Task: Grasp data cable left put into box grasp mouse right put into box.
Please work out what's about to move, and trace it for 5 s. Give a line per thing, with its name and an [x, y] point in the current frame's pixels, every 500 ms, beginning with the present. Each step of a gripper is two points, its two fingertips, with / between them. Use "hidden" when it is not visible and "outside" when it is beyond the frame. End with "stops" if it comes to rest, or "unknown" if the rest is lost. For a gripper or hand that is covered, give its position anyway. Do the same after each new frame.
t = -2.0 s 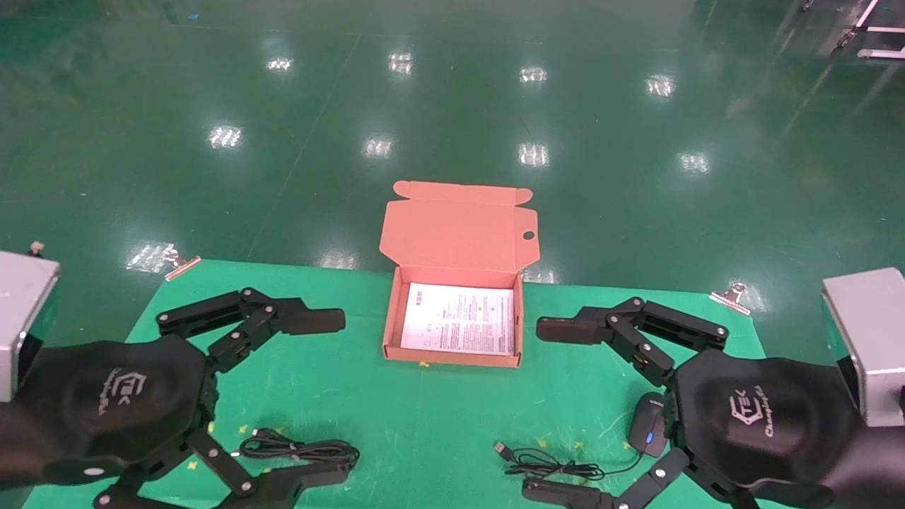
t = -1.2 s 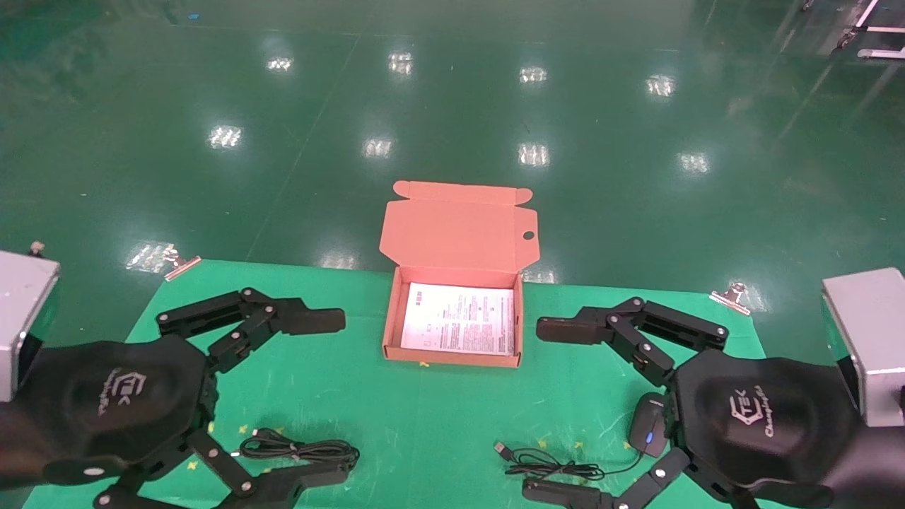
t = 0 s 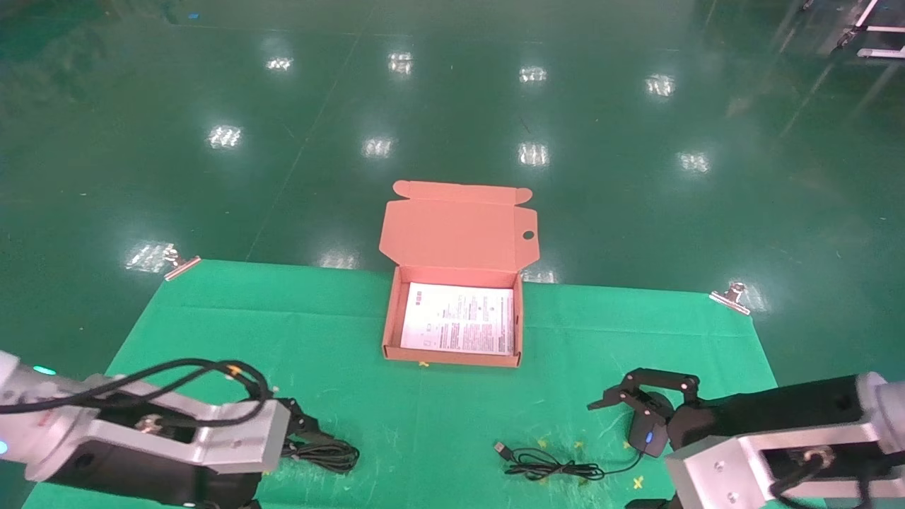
coiled black data cable: [300, 451] [300, 451] [300, 451] [300, 451] [300, 451] [300, 451] [300, 454] [301, 454] [298, 416] [318, 274] [335, 187]
black wired mouse: [651, 424] [651, 424] [651, 424] [651, 424] [651, 424] [651, 424] [651, 424] [651, 424] [643, 427] [562, 302] [524, 204]
robot's left gripper: outside/[334, 453] outside/[299, 457] [278, 508]/[293, 444] [289, 500]/[297, 441] [283, 498]/[290, 441] [282, 494]/[288, 442] [287, 485]/[290, 452] [289, 474]/[291, 464] [290, 428]/[291, 421] [299, 306]/[300, 299] [317, 201]/[317, 194]
robot's right gripper: [618, 504]/[591, 420] [647, 493]/[608, 430] [623, 505]/[592, 443] outside/[576, 451] [594, 502]/[574, 444] [593, 498]/[574, 445] [587, 489]/[574, 453] [581, 477]/[576, 464] [584, 425]/[583, 420] [575, 253]/[576, 249] [499, 124]/[500, 120]

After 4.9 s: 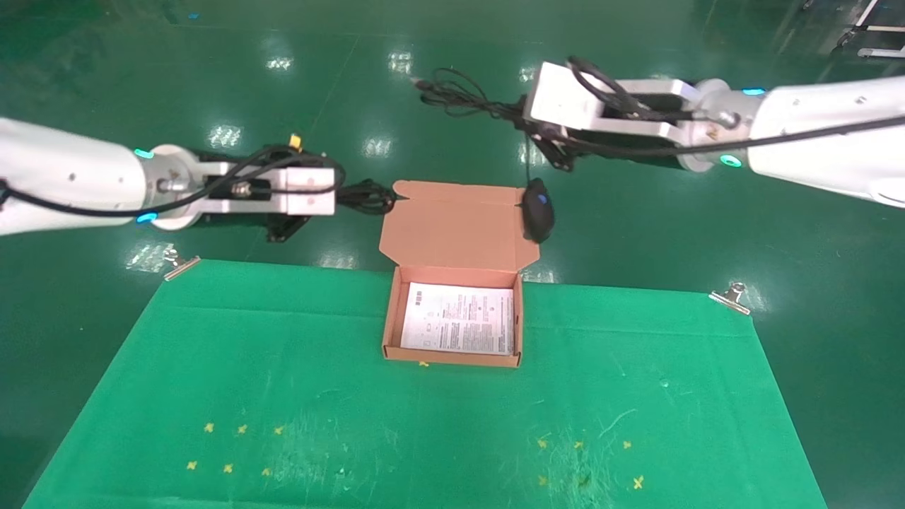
coiled black data cable: [335, 195] [334, 153] [337, 156] [327, 166] [298, 196] [283, 238] [276, 250] [277, 249] [289, 252] [349, 265] [409, 279]
black wired mouse: [537, 211] [471, 175] [468, 198] [486, 204] [441, 239] [442, 290] [432, 324] [420, 334] [426, 335] [430, 336] [434, 337]
robot's left gripper: [315, 218]/[315, 211] [319, 168]/[318, 160] [319, 169]/[318, 161] [311, 174]/[311, 167] [277, 201]/[276, 194] [254, 253]/[253, 246] [249, 266]/[248, 259] [249, 266]/[248, 259] [258, 266]/[257, 259] [343, 274]/[342, 268] [416, 284]/[415, 278]
robot's right gripper: [513, 140]/[514, 135] [471, 100]/[471, 96] [471, 101]/[472, 97] [465, 114]/[466, 110] [438, 163]/[438, 159] [421, 224]/[421, 221] [404, 267]/[405, 263] [442, 292]/[443, 289] [461, 303]/[462, 298] [501, 272]/[506, 258] [577, 234]/[593, 199]

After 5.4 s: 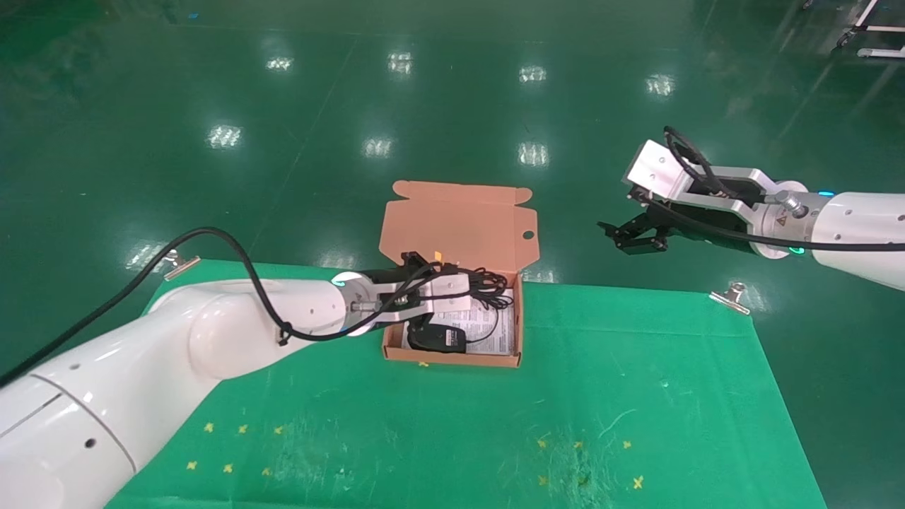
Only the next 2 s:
coiled black data cable: [457, 290] [458, 288] [452, 312] stops
robot's left gripper: [437, 293]/[437, 286] [442, 295]/[442, 287] [430, 258]/[428, 238] [416, 234]/[406, 196] [419, 294]/[398, 247]
robot's right gripper: [599, 225]/[624, 177] [603, 224]/[630, 172] [613, 174]/[642, 115] [613, 157]/[641, 92] [569, 232]/[596, 174]

